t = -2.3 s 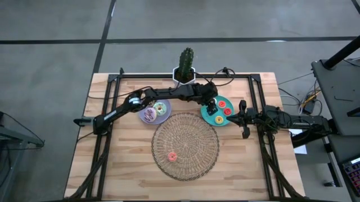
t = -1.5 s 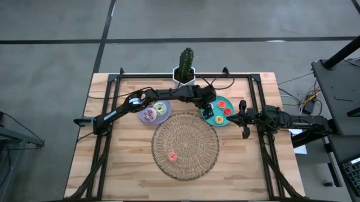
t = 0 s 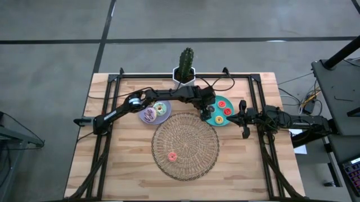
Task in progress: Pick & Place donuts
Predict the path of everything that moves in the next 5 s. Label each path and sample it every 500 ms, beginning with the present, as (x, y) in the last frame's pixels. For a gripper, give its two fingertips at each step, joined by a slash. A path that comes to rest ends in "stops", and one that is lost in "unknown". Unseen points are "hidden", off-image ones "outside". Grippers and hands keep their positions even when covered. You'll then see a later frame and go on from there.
robot's left gripper: (207, 104)/(209, 113) (207, 104)/(210, 112) (207, 105)/(209, 111) (207, 103)/(210, 109) (207, 105)/(210, 111) (207, 115)/(208, 122) (202, 118)/(202, 125) (196, 124)/(194, 136) (183, 149)/(179, 161) (178, 161)/(171, 173) (177, 160)/(171, 173)

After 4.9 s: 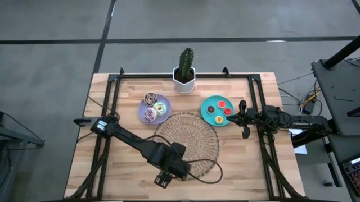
robot's left gripper: (178, 162)/(172, 174) (171, 154)/(166, 166) (171, 152)/(167, 163) (177, 153)/(173, 164) stops

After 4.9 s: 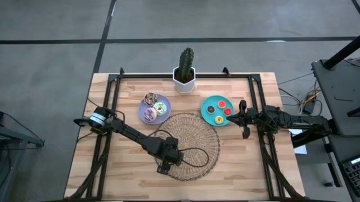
small pink donut: hidden hidden hidden hidden hidden (197, 130) (199, 109) (200, 100) (205, 97) (210, 98) (213, 106)
robot's left gripper: (176, 154)/(173, 165) (176, 154)/(173, 164) (176, 155)/(173, 163) (179, 154)/(177, 161) (188, 144)/(187, 151) (199, 126)/(199, 134) (197, 108)/(198, 115) (199, 97)/(200, 103) (203, 93)/(204, 100) (208, 92)/(210, 98) (212, 104)/(213, 110)

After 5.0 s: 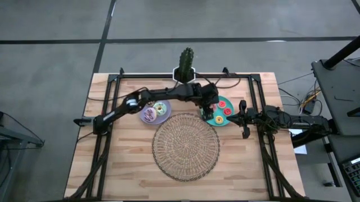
small pink donut: (213, 106) (213, 112) (212, 115) stops
robot's left gripper: (212, 104)/(213, 110) (213, 111)/(214, 117) (213, 113)/(214, 119) (212, 114)/(213, 120) (212, 114)/(213, 120) (212, 114)/(213, 121) (212, 113)/(213, 121) (211, 109)/(212, 117) (210, 107)/(212, 113) (212, 115)/(212, 115) (211, 120)/(211, 120)

